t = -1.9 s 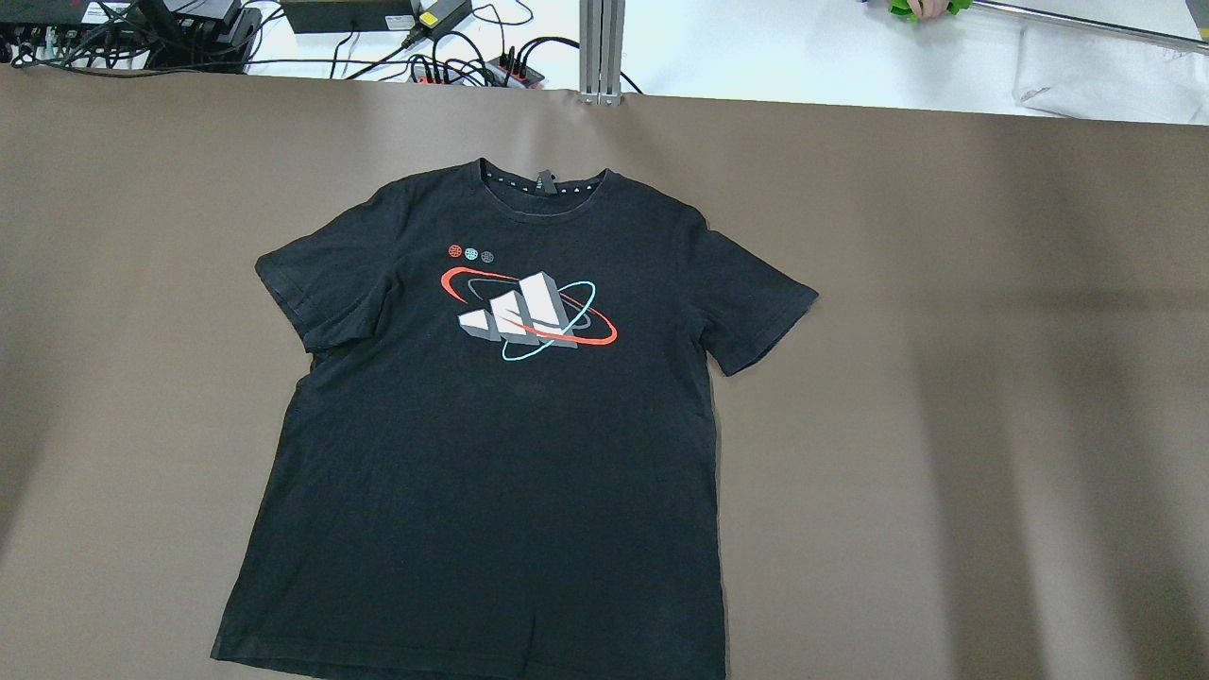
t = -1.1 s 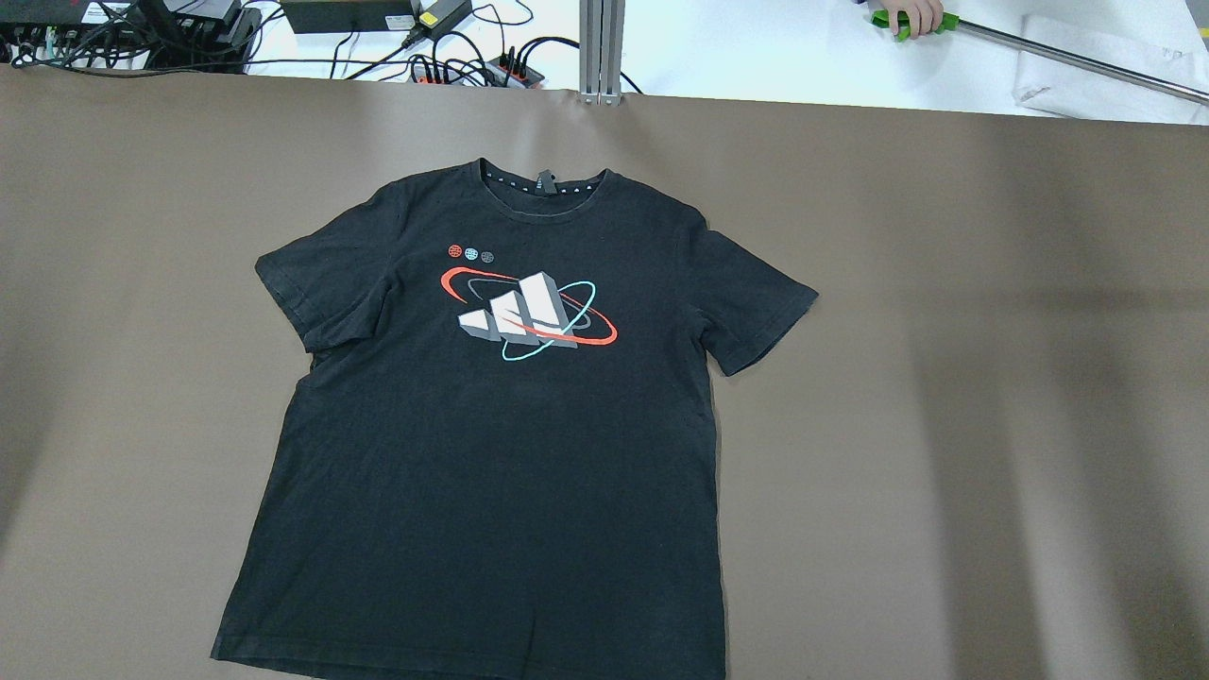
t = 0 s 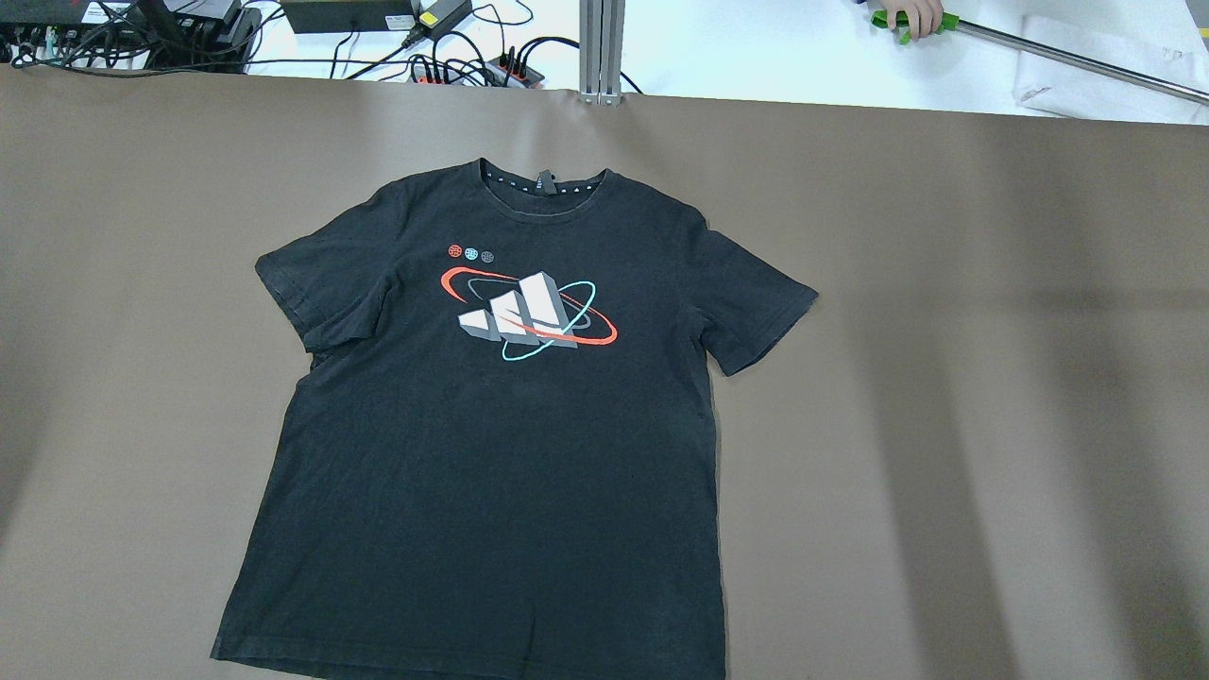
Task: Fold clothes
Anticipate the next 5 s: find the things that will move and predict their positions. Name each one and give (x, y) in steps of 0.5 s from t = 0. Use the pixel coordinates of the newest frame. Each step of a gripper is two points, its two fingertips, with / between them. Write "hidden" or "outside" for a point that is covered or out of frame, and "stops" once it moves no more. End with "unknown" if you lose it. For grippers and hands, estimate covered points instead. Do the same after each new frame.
robot's left gripper: outside outside (61, 89)/(139, 117) (184, 76)/(252, 90) (234, 71)/(295, 76) (243, 67)/(303, 70) stops
robot's right gripper: outside outside (1192, 222)/outside (1046, 194)/(1112, 184) (941, 205)/(1001, 201) (863, 225)/(918, 222) (817, 252)/(871, 249) (795, 283)/(848, 280) (790, 295)/(839, 293) (796, 296)/(810, 296) (795, 288)/(796, 288)

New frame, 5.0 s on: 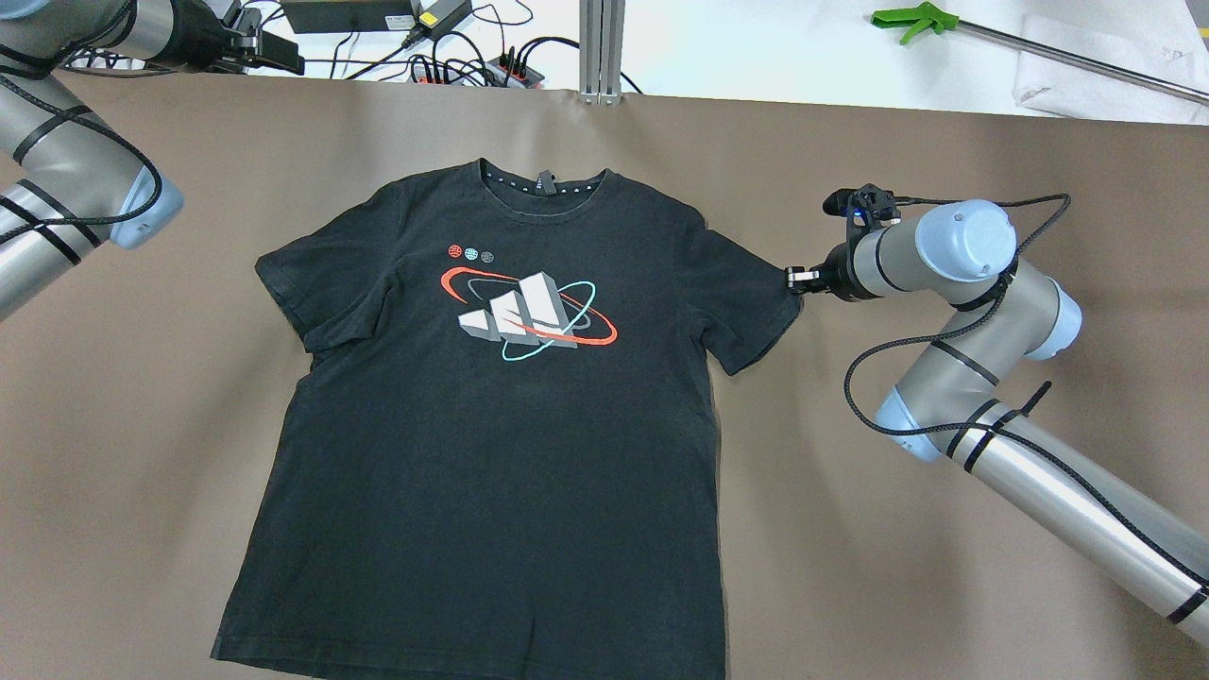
robot's right gripper: (795, 287)/(796, 287) (817, 266)/(817, 266) (831, 248)/(831, 248) (785, 224)/(786, 224) (676, 240)/(677, 240) (629, 229)/(632, 229) (586, 222)/(637, 226) (587, 210)/(647, 215) (655, 198)/(714, 192) (710, 228)/(763, 209) (740, 265)/(788, 243)

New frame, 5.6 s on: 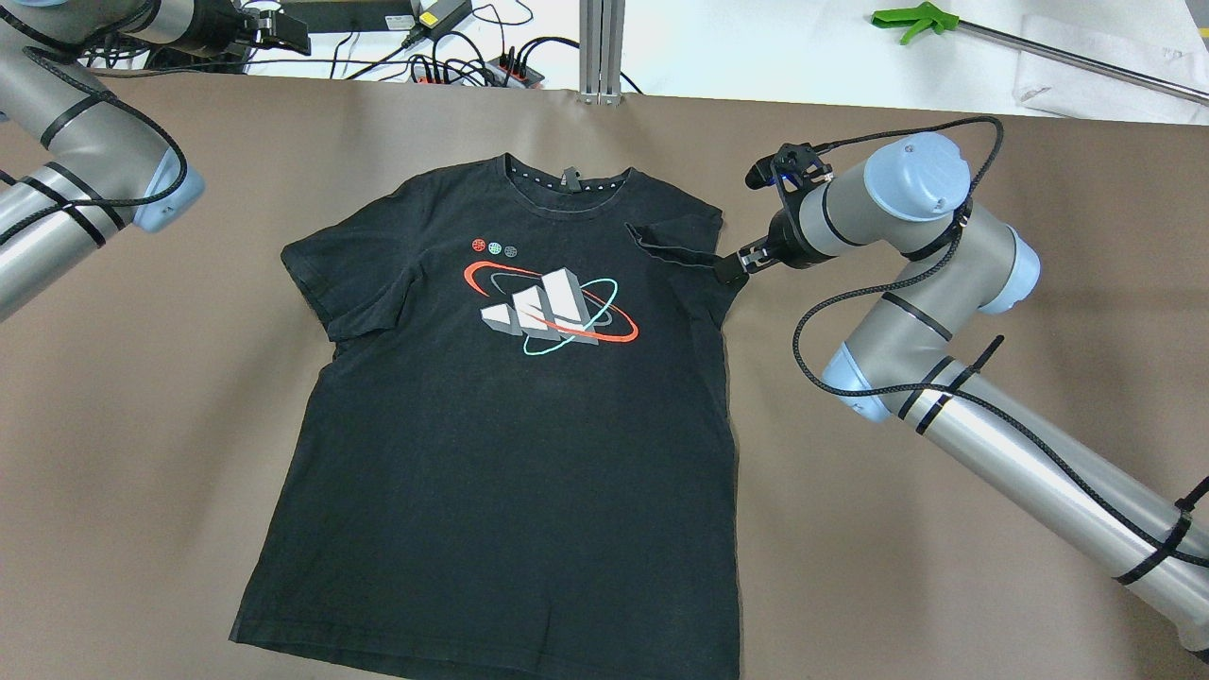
robot's left gripper: (246, 47)/(308, 48) (248, 46)/(309, 47) (247, 46)/(309, 47) (249, 42)/(311, 42) (250, 38)/(313, 38) (251, 37)/(313, 37) (253, 59)/(312, 60) (270, 170)/(323, 171) (264, 225)/(315, 234) (275, 251)/(325, 265) (285, 256)/(332, 270)
robot's right gripper: (718, 275)/(764, 256) (716, 277)/(745, 266) (719, 270)/(721, 269) (674, 295)/(675, 295) (642, 332)/(643, 331) (627, 341)/(651, 333) (649, 284)/(706, 271) (701, 222)/(761, 216) (712, 211)/(772, 206) stops

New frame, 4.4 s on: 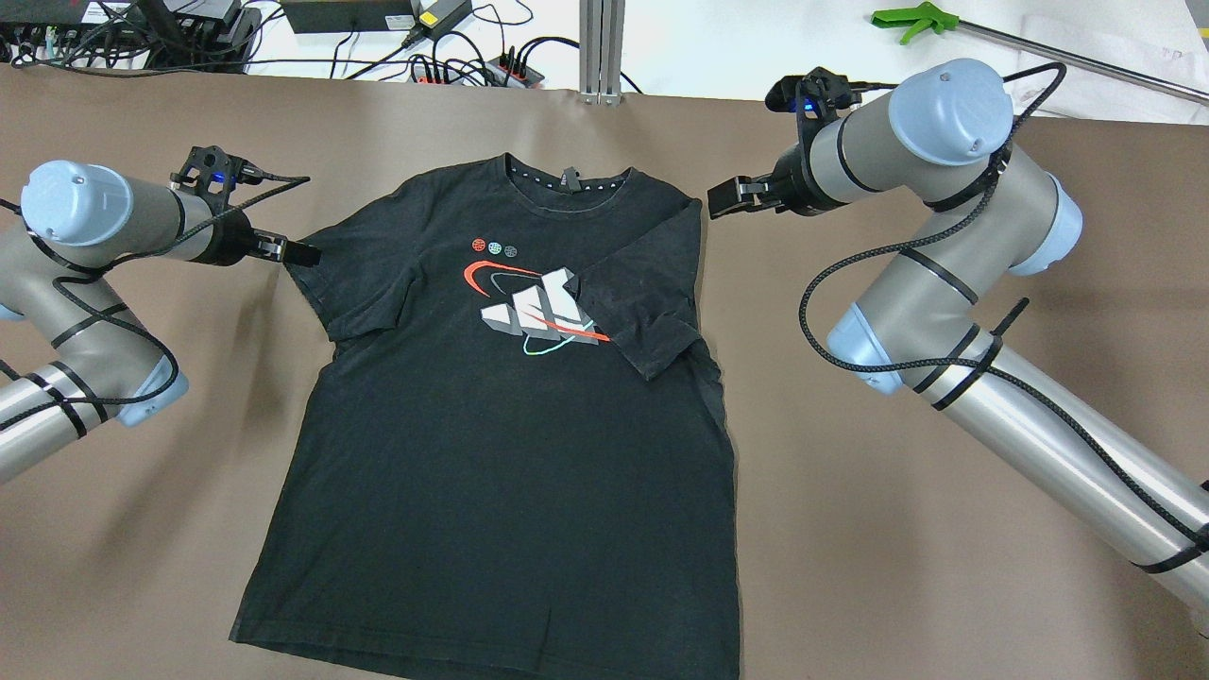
robot's left gripper: (271, 247)/(321, 261) (284, 256)/(332, 270) (303, 257)/(327, 266) (335, 237)/(337, 238) (393, 213)/(396, 214) (480, 240)/(484, 240) (480, 229)/(510, 230) (444, 207)/(503, 203) (460, 229)/(517, 224) (469, 238)/(517, 235) (485, 230)/(531, 226)

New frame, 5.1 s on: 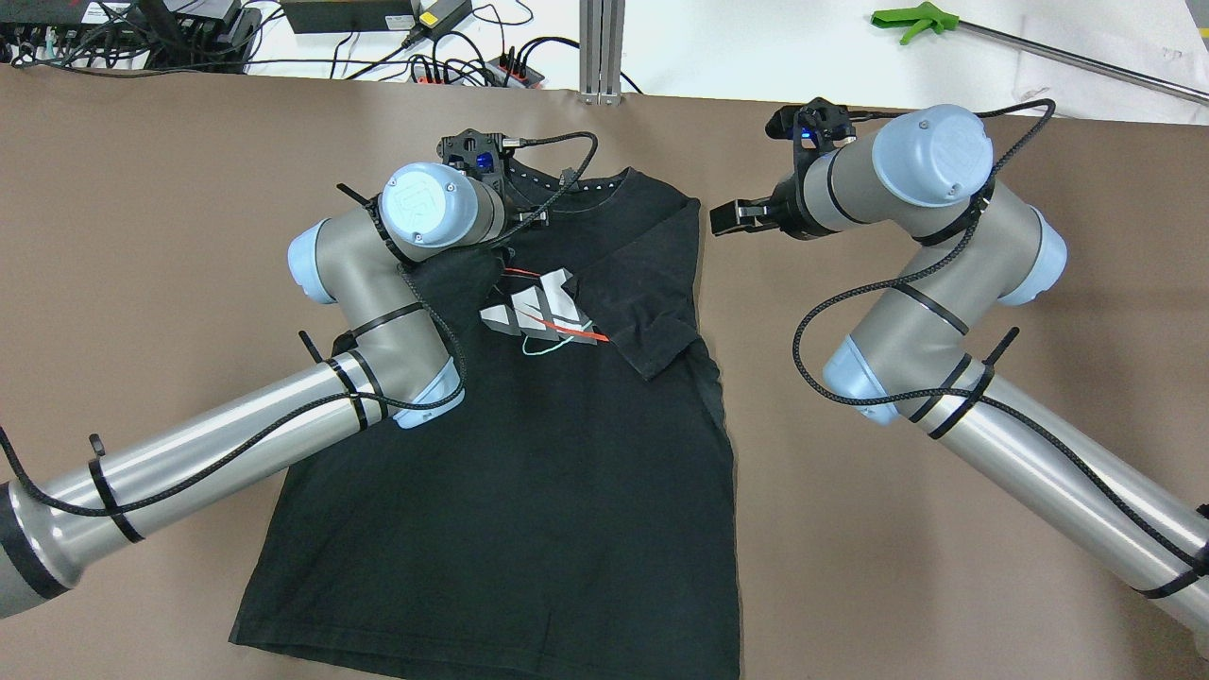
robot's left gripper: (493, 226)/(539, 223) (525, 203)/(572, 198) (507, 156)/(556, 151) (455, 162)/(513, 152) (394, 216)/(450, 193) (306, 287)/(361, 261) (262, 359)/(315, 338) (226, 403)/(280, 386) stops
robot's right gripper: (718, 228)/(778, 224) (720, 230)/(779, 226) (714, 224)/(774, 222) (709, 239)/(770, 241) (775, 309)/(834, 318) (794, 371)/(853, 394) (795, 484)/(848, 507) (734, 597)/(790, 613) (707, 677)/outside outside outside

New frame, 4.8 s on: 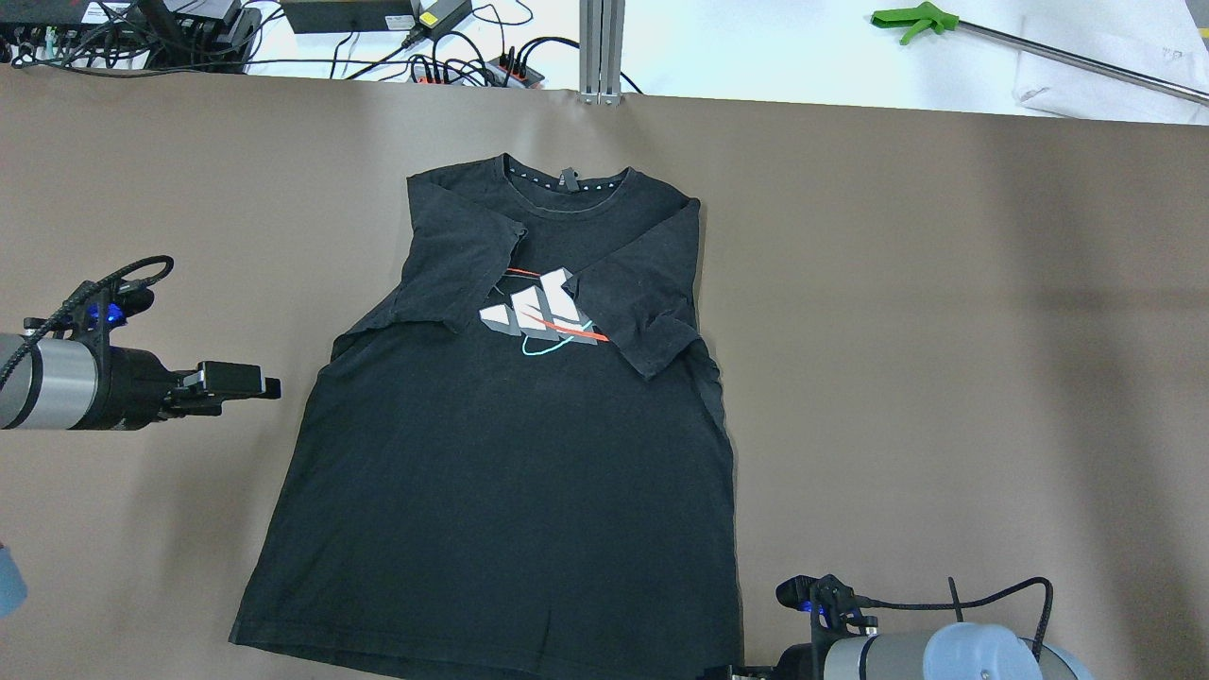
robot's left gripper: (227, 406)/(281, 390) (229, 405)/(283, 389) (232, 414)/(285, 400) (204, 488)/(258, 479) (243, 563)/(298, 557) (246, 590)/(299, 586) (250, 606)/(301, 605) (236, 612)/(288, 610) (238, 617)/(288, 617) (266, 617)/(281, 617) (272, 624)/(274, 624)
robot's right gripper: outside (708, 678)/outside (704, 663)/(705, 664) (697, 646)/(699, 646) (697, 636)/(698, 637) (694, 628)/(696, 628) (692, 625)/(694, 625) (692, 623)/(694, 623) (692, 622)/(694, 622) (694, 619)/(695, 620) (704, 605)/(706, 605)

